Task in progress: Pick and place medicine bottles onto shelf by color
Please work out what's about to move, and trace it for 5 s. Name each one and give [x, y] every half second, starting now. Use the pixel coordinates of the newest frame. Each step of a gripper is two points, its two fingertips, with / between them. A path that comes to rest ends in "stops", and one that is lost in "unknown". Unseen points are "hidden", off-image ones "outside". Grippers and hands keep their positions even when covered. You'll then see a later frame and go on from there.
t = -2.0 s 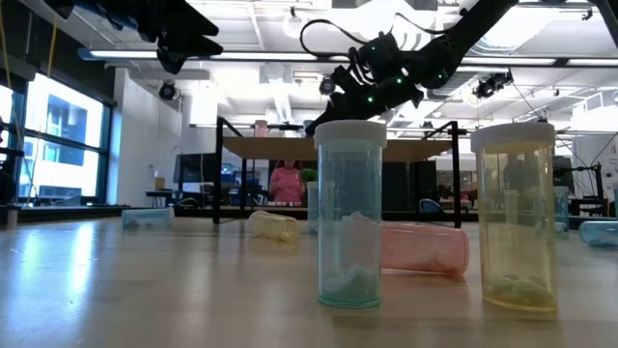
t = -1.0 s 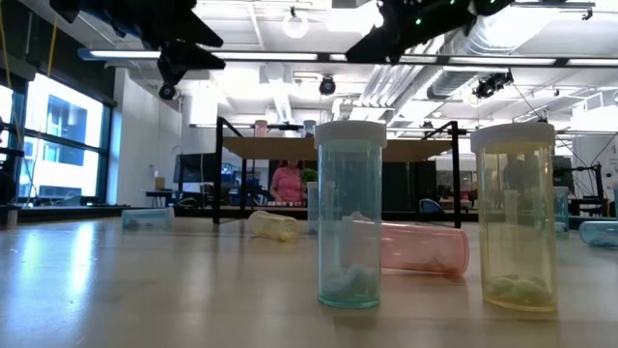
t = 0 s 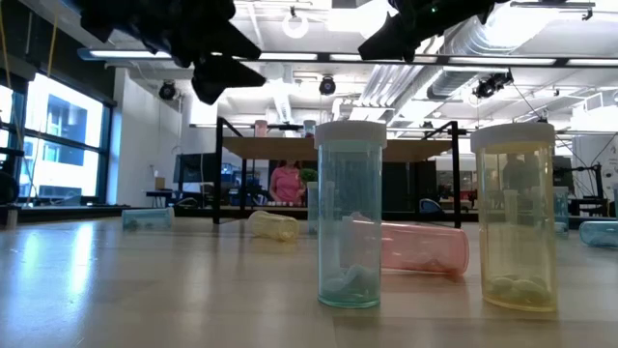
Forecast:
pink medicine bottle with white cap: [406, 246] [406, 246] [406, 246] [406, 246] [406, 246] [406, 246] [406, 246] [413, 247] [421, 249] stops
robot's left gripper: [264, 81]/[260, 57] [277, 39]/[263, 2] outside outside [323, 26]/outside [347, 89]/[306, 50] [332, 136]/[275, 106] [352, 216]/[299, 208] [371, 260]/[318, 260] [396, 255]/[345, 251] [400, 272]/[358, 272]
robot's right gripper: [359, 52]/[361, 58] [359, 52]/[362, 58] [359, 52]/[362, 59] [354, 43]/[356, 53] [352, 36]/[353, 47] [352, 36]/[353, 47] stops

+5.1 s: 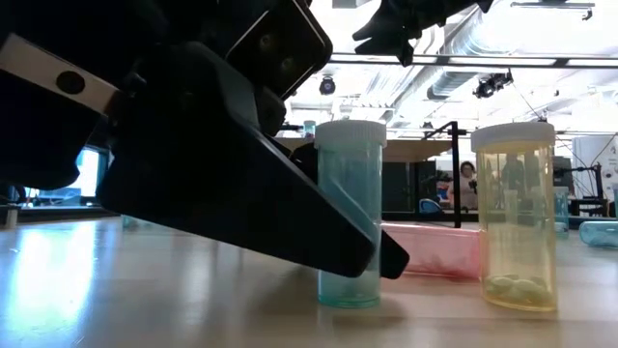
teal medicine bottle with white cap: [350, 214] [351, 210] [355, 188] [357, 114] [346, 84] [325, 119] [326, 118] [327, 115] [334, 106] [338, 100] [338, 100]
robot's left gripper: [398, 272]/[361, 273] [395, 269]/[378, 269] [388, 253]/[378, 252] [386, 128]/[381, 119] [356, 106]/[356, 103] [333, 136]/[334, 134] [334, 134]/[335, 132] [335, 133]/[337, 131] [345, 120]/[348, 116] [348, 115]/[351, 111] [348, 115]/[351, 111]
robot's right gripper: [354, 40]/[356, 52] [354, 40]/[356, 52] [365, 33]/[366, 45] [369, 32]/[370, 44] [372, 27]/[371, 45] [367, 21]/[354, 39] [339, 67]/[332, 78] [336, 78]/[329, 89] stops

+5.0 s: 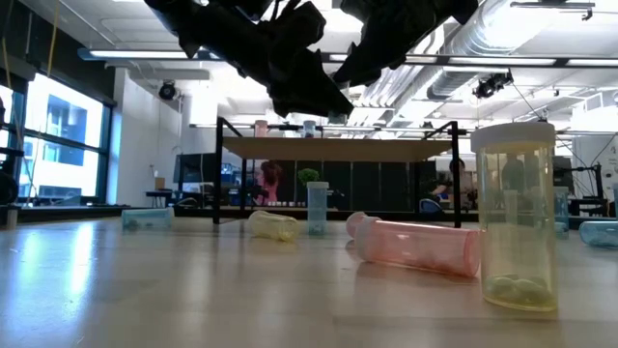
teal medicine bottle with white cap: [338, 100] [339, 100] [344, 98] [350, 78] [353, 65] [365, 73] [363, 91] [347, 109] [350, 111] [354, 134] [355, 135]
robot's left gripper: [348, 115]/[351, 111] [346, 117]/[353, 109] [337, 117]/[344, 111] [313, 107]/[318, 101] [278, 73]/[282, 69] [263, 79]/[269, 77] stops
robot's right gripper: [336, 82]/[331, 88] [336, 82]/[331, 89] [339, 84]/[335, 91] [350, 60]/[347, 66] [347, 52]/[348, 55] [363, 59]/[366, 62] [358, 85]/[361, 88] [344, 103]/[348, 107] [348, 104]/[352, 108] [349, 126]/[353, 129] [350, 127]/[354, 129]

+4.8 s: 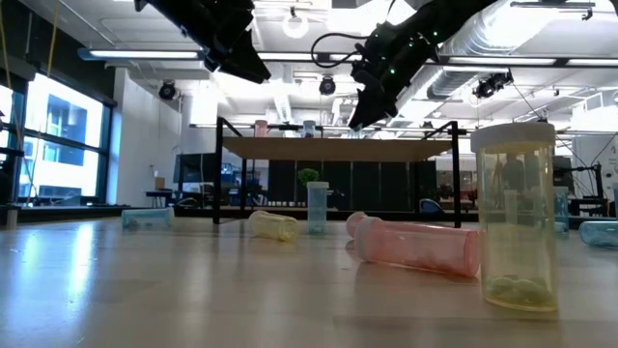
robot's left gripper: [262, 82]/[269, 78] [262, 82]/[269, 78] [262, 82]/[269, 78] [262, 82]/[268, 79] [262, 83]/[268, 79] [259, 87]/[265, 83] [260, 87]/[266, 82] [265, 80]/[269, 72] [266, 71]/[267, 61] [266, 70]/[268, 60] [255, 80]/[259, 67]
robot's right gripper: [350, 127]/[354, 129] [350, 127]/[355, 131] [349, 124]/[355, 128] [353, 103]/[358, 109] [370, 80]/[373, 88] [417, 87]/[418, 99] [484, 66]/[481, 88] [492, 61]/[488, 84] [480, 81]/[475, 104] [462, 53]/[448, 87] [436, 11]/[415, 53]

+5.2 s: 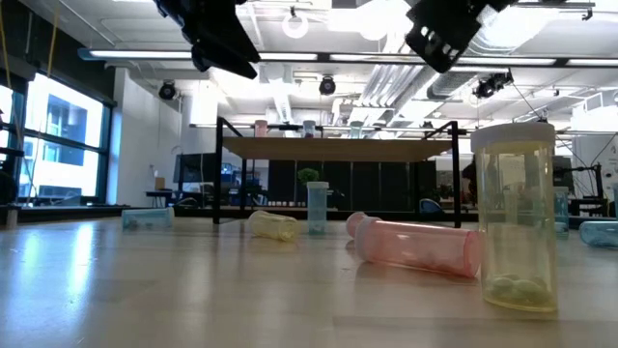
yellow medicine bottle with white cap: [517, 216] [517, 216] [517, 216] [517, 216] [517, 216] [519, 215] [510, 175] [373, 28] [375, 15] [401, 23] [411, 59]
robot's left gripper: [255, 76]/[258, 61] [251, 61]/[251, 41] [249, 58]/[248, 36] [250, 57]/[249, 35] [250, 56]/[249, 35] [250, 56]/[249, 35] [250, 56]/[249, 35] [250, 56]/[249, 35] [254, 55]/[251, 37] [257, 57]/[257, 50] [258, 56]/[258, 49]
robot's right gripper: outside/[418, 19] outside/[433, 37] [553, 38]/[441, 95] [584, 115]/[451, 157] [589, 150]/[459, 178] [551, 161]/[482, 175] [522, 113]/[464, 135] outside/[367, 0] outside [401, 9]/[406, 12] [409, 51]/[415, 54]

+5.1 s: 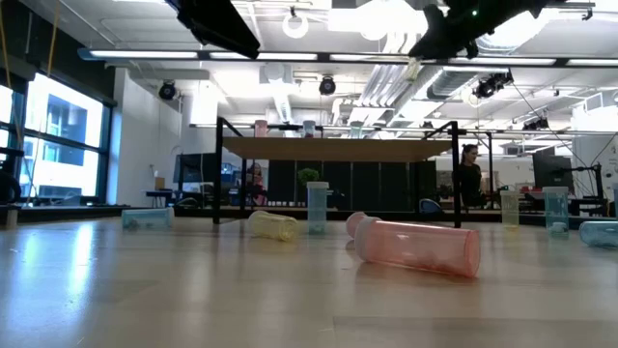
yellow medicine bottle with white cap: [412, 68] [403, 102] [404, 123] [405, 135] stops
robot's left gripper: [258, 56]/[258, 49] [257, 57]/[258, 50] [258, 56]/[258, 51] [258, 56]/[258, 51] [258, 56]/[258, 51] [258, 56]/[258, 51] [257, 57]/[257, 52] [245, 77]/[245, 72] [237, 109]/[237, 105] [252, 116]/[253, 110] [258, 149]/[258, 140]
robot's right gripper: [408, 57]/[413, 60] [399, 93]/[404, 96] [393, 123]/[398, 126] [397, 127]/[402, 130] [396, 127]/[404, 131] [396, 118]/[405, 123] [398, 94]/[406, 100] [400, 85]/[406, 93] [392, 69]/[395, 79] [390, 64]/[392, 75] [399, 68]/[400, 79]

